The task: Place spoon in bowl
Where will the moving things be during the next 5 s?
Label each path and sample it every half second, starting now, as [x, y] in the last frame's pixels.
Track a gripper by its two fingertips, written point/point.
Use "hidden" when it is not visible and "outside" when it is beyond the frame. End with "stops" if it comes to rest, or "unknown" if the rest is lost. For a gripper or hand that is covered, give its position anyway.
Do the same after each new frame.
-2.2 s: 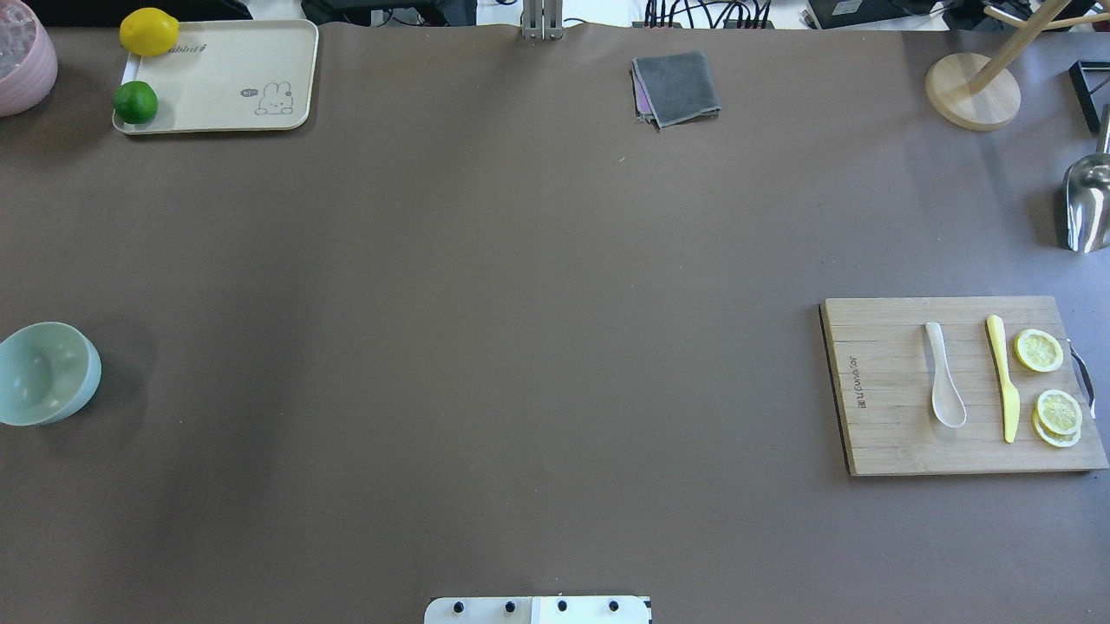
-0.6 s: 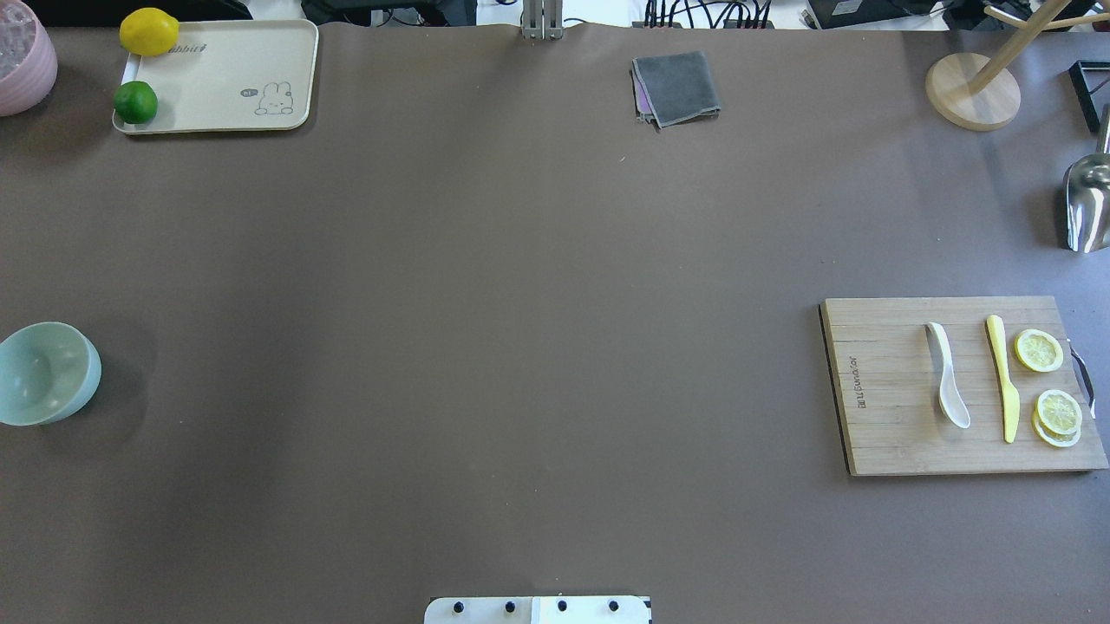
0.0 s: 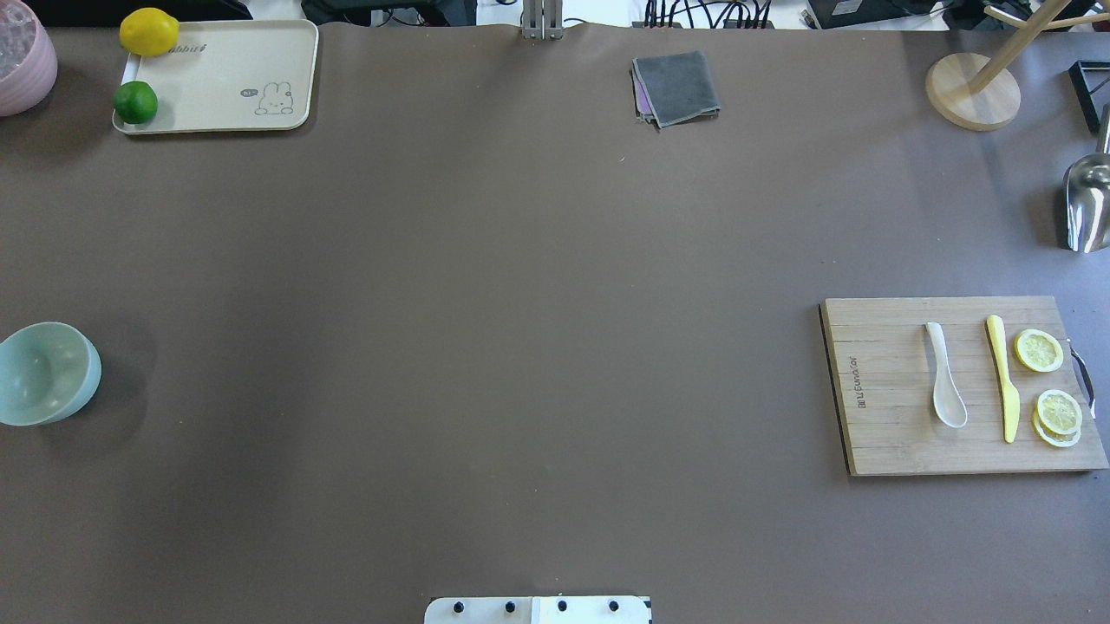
light green bowl: [45, 373] [45, 373] [45, 373] [45, 373] [45, 373] [45, 373] [46, 373] [48, 372] [51, 371] [110, 351] [246, 308]
robot's left gripper: outside outside outside outside outside outside outside outside/[8, 368] outside/[7, 370] [31, 338]/[33, 338] [197, 313]/[199, 313]

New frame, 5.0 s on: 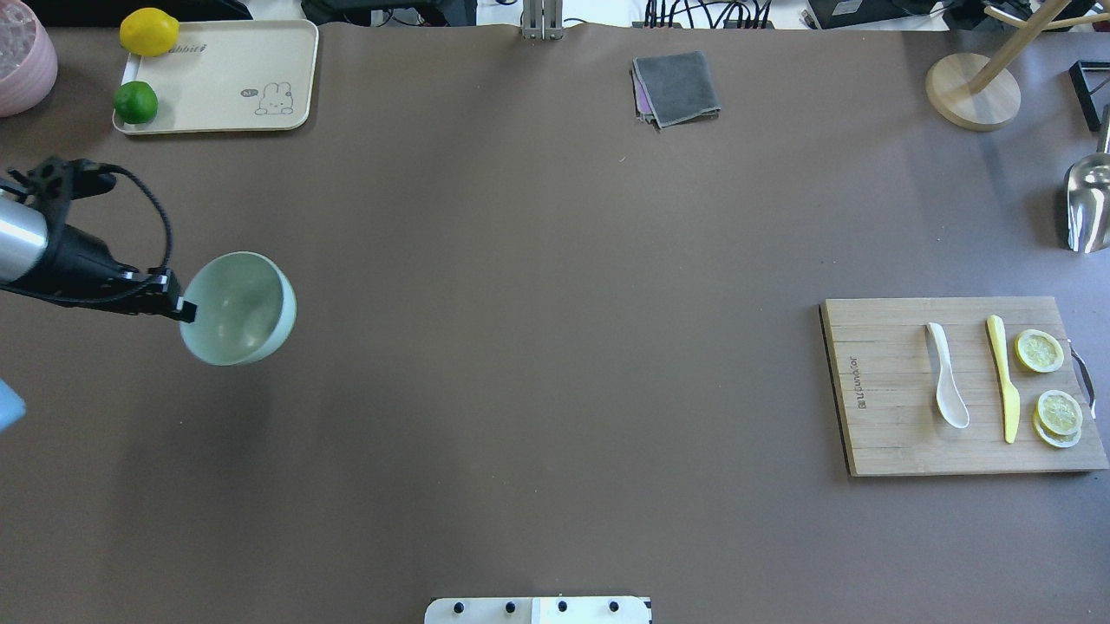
light green bowl: [238, 309] [407, 305] [474, 315] [517, 324] [521, 327] stops
white soup spoon: [947, 378] [947, 378] [947, 378] [947, 378] [947, 378] [944, 376] [934, 368] [795, 350] [646, 330] [554, 320] [541, 322]
robot's left gripper: [187, 313]/[189, 313] [360, 311]/[362, 311] [449, 325]/[451, 324] [466, 334]/[469, 334] [470, 335]/[472, 334] [469, 340]/[476, 339] [410, 316]/[462, 310] [213, 268]/[285, 277] [54, 234]/[122, 255] [8, 224]/[73, 248] [6, 226]/[72, 249]
robot's right gripper: outside [1057, 282]/outside [956, 321]/[1019, 324] [916, 355]/[976, 354] [922, 360]/[957, 359] [927, 361]/[950, 361] [917, 351]/[928, 350] [800, 304]/[812, 305] [620, 293]/[632, 296] [543, 296]/[555, 300] [536, 290]/[548, 294]

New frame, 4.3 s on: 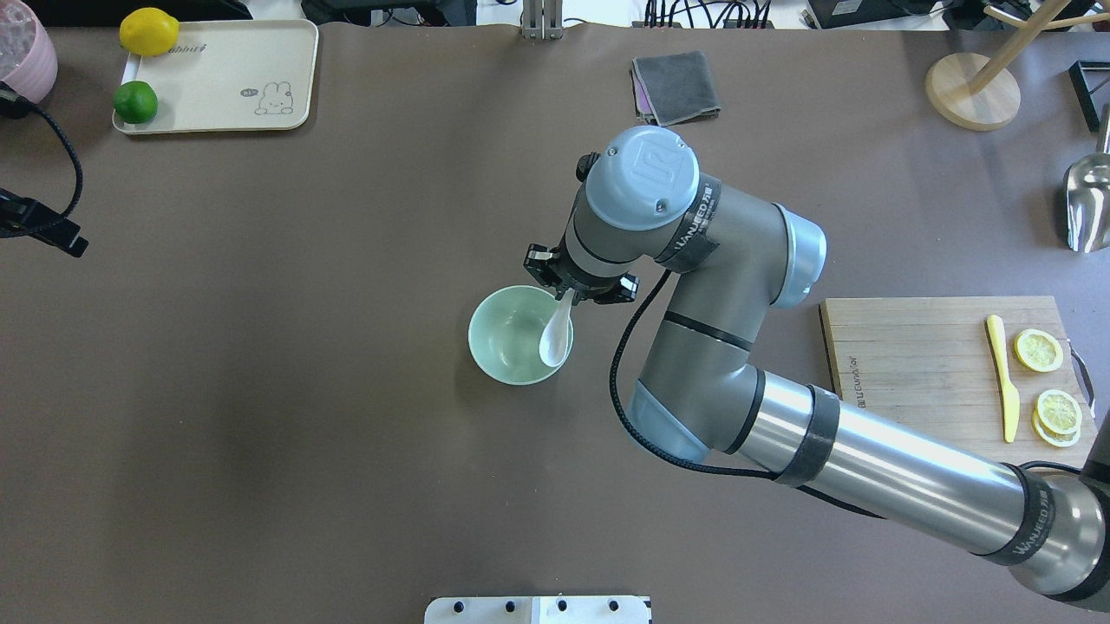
white soup spoon: [560, 319] [547, 321] [533, 324] stops
robot's left gripper: [14, 225]/[80, 248] [7, 225]/[72, 248] [8, 227]/[73, 251] outside/[44, 230] outside outside outside outside outside outside outside
robot's right gripper: [562, 294]/[574, 298] [537, 291]/[549, 295] [528, 288]/[554, 297] [617, 246]/[686, 264] [909, 231]/[982, 231] outside outside outside stops

